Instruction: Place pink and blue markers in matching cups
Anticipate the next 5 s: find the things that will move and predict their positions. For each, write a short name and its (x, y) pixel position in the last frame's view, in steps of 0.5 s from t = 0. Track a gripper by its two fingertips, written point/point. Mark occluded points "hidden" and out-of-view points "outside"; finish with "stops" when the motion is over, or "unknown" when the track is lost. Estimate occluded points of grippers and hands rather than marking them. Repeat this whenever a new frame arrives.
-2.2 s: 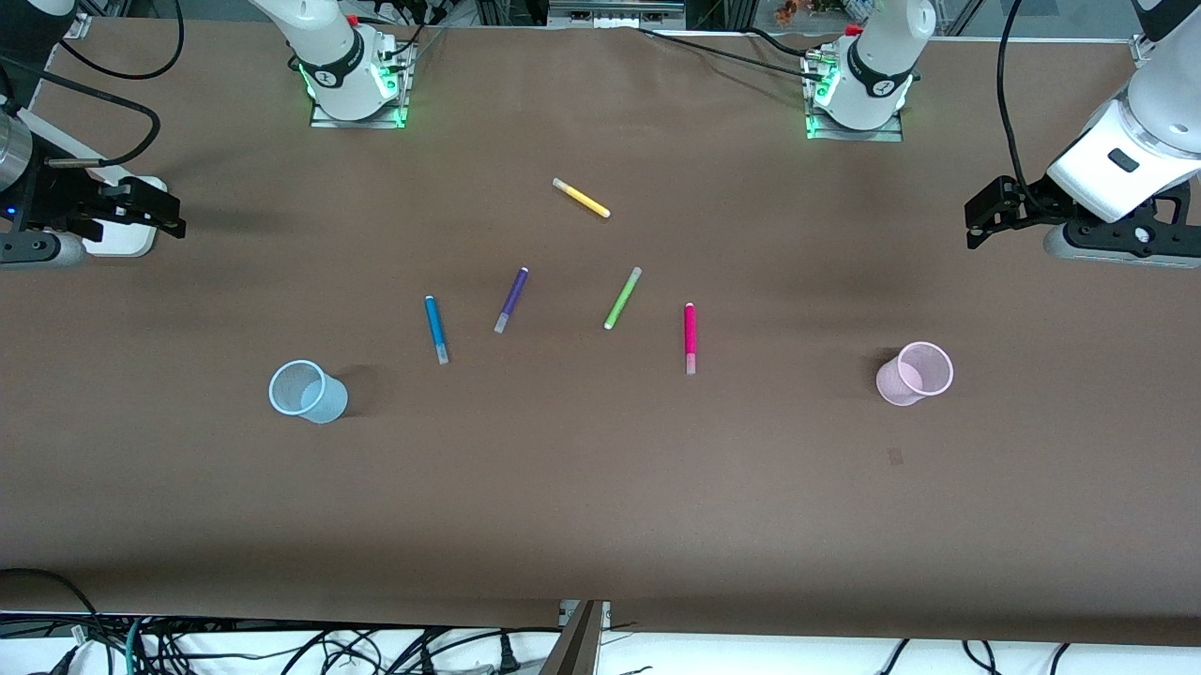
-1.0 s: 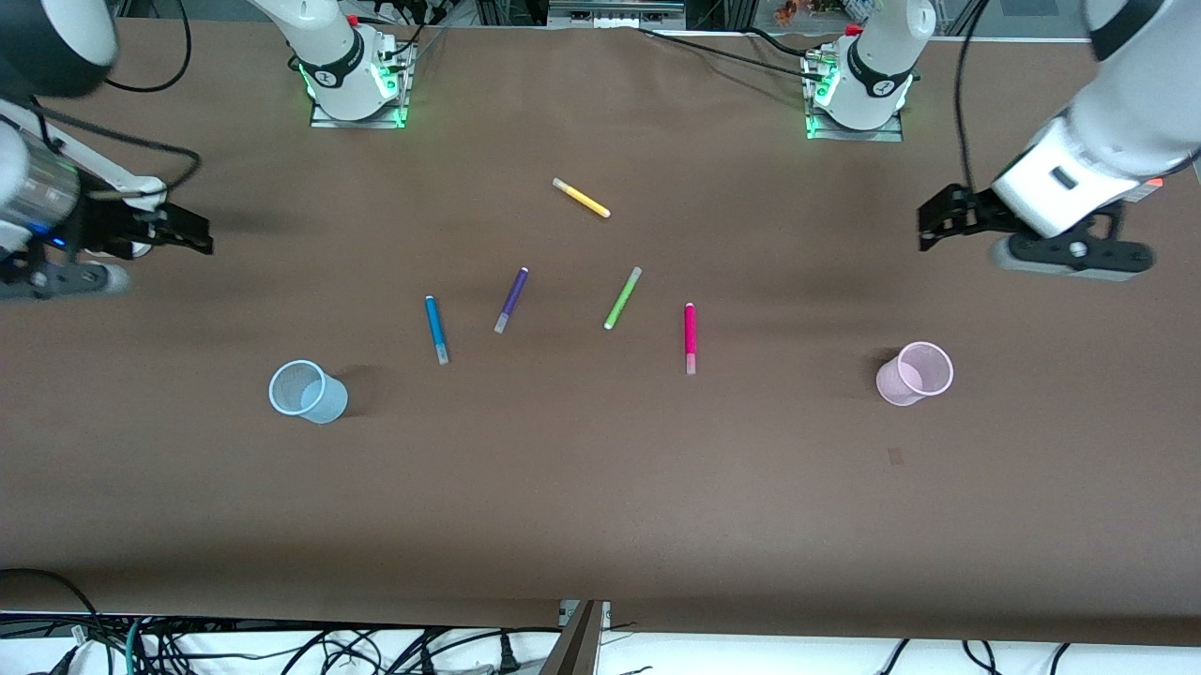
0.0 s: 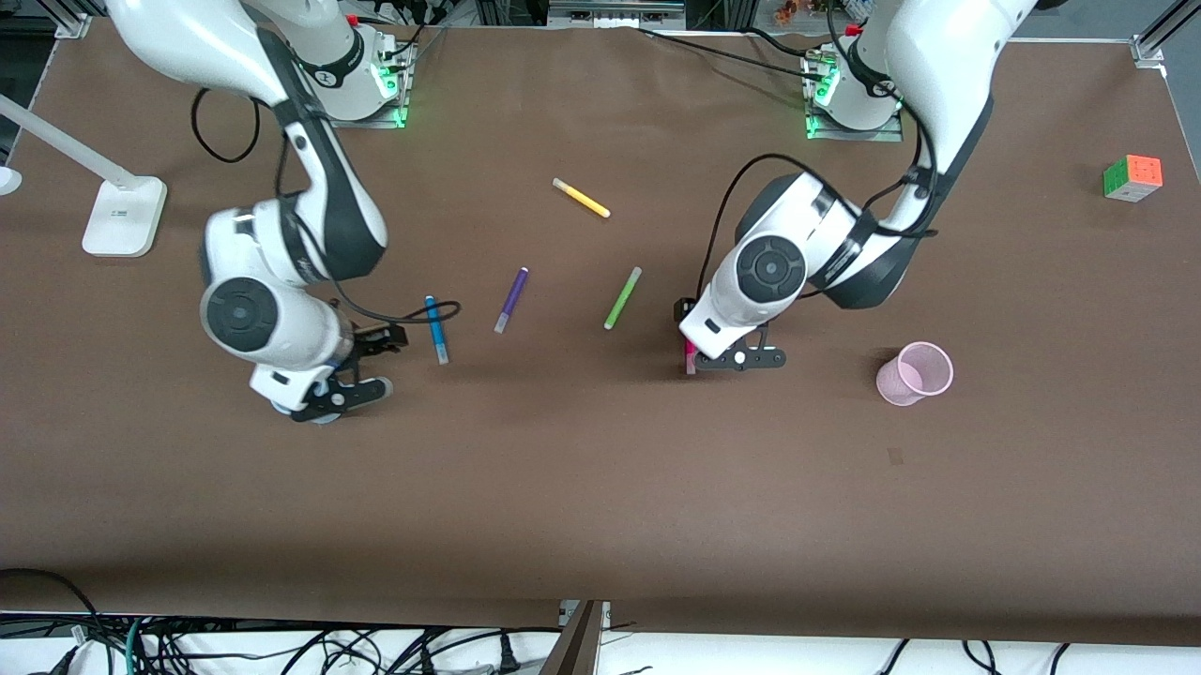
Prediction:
blue marker: (435, 328) (435, 328) (435, 328) (435, 328) (435, 328) (435, 328) hidden hidden (338, 390) (312, 386) (306, 382)
pink marker: (689, 337) hidden hidden hidden hidden hidden hidden hidden (839, 354) (902, 374) (933, 382)
robot's left gripper: (691, 316)/(744, 315) (665, 331)/(715, 330) (663, 333)/(710, 332) (666, 336)/(713, 335) (669, 335)/(711, 334) (682, 339)/(700, 339) (692, 345)/(702, 344) (743, 337)/(753, 336) (830, 340)/(841, 344) (912, 365)/(921, 374) (925, 382)/(929, 393)
robot's right gripper: (338, 365)/(393, 349) (378, 378)/(427, 361) (402, 371)/(449, 353) (412, 368)/(458, 349) (425, 367)/(448, 358) (433, 366)/(441, 363) (431, 381)/(440, 378) (395, 393)/(403, 386) (353, 398)/(358, 389) (324, 395)/(327, 385) (332, 388)/(333, 378)

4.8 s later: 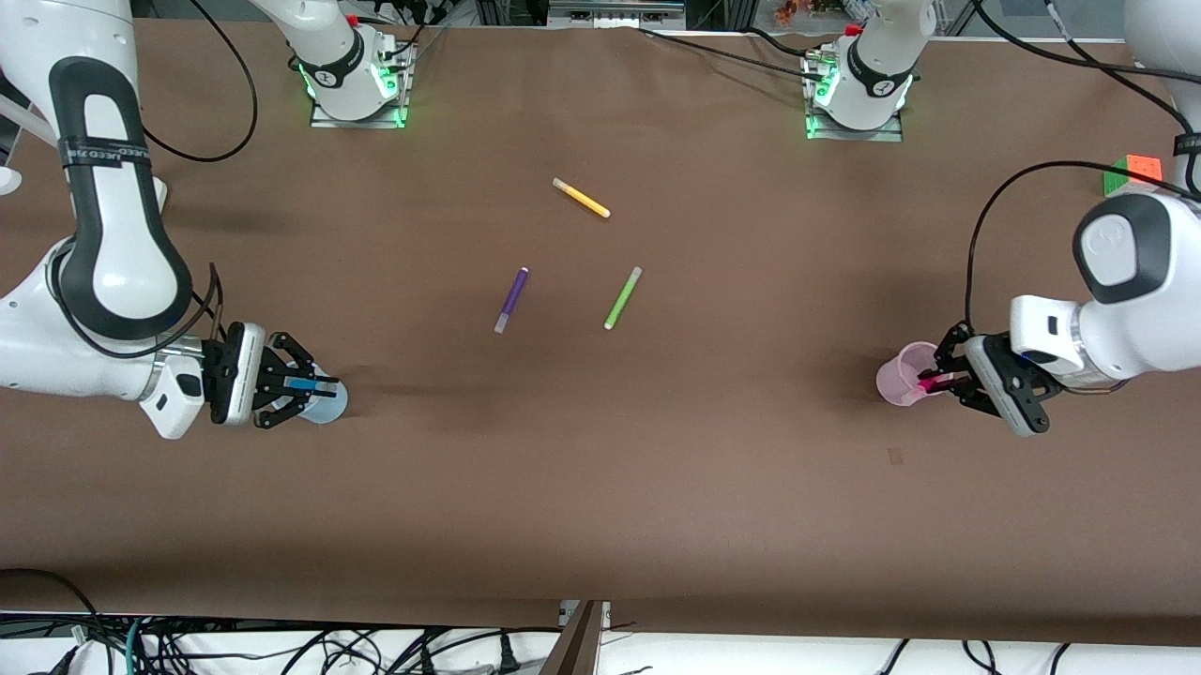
pink marker: (933, 381) (932, 382) (920, 378) (907, 382) stops
robot's left gripper: (923, 377)/(929, 387) (919, 382)/(922, 392) (909, 375)/(912, 385) (915, 363)/(926, 401) (948, 345)/(975, 396) (926, 260)/(983, 296) (901, 222)/(977, 231) (907, 217)/(983, 222) stops
robot's right gripper: (333, 393)/(334, 383) (324, 382)/(325, 372) (316, 386)/(318, 358) (288, 403)/(305, 349) (252, 398)/(295, 364) (251, 344)/(310, 335) (210, 304)/(274, 299) (113, 256)/(189, 256) (99, 217)/(173, 220) stops

